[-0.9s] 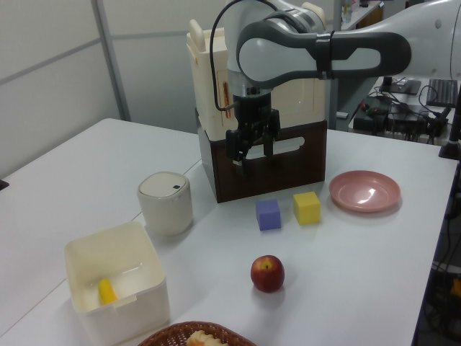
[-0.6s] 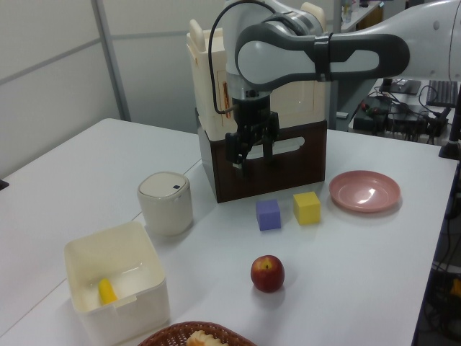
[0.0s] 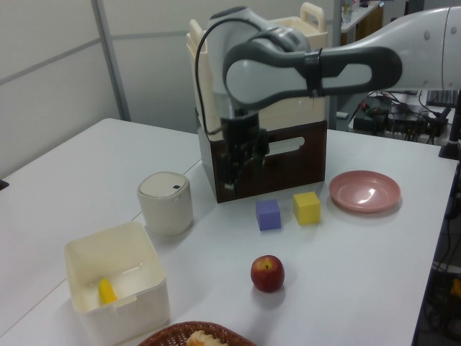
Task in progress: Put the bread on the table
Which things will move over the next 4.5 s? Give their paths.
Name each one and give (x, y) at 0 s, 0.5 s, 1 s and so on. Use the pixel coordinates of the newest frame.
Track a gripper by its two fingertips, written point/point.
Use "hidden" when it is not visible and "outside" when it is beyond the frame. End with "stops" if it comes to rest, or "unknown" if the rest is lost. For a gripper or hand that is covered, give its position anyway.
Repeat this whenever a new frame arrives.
bread roll: (206, 340) (206, 340) (206, 340) (206, 340) hidden (212, 337) (228, 275) (241, 252) (238, 274) (239, 279)
gripper: (259, 175)/(236, 194) (242, 223)/(223, 249) (227, 282)/(206, 317) (216, 332)/outside outside (203, 323)/(198, 332) (221, 256)/(216, 263) (250, 199)/(236, 213) (266, 156)/(243, 173) (284, 136)/(263, 153)

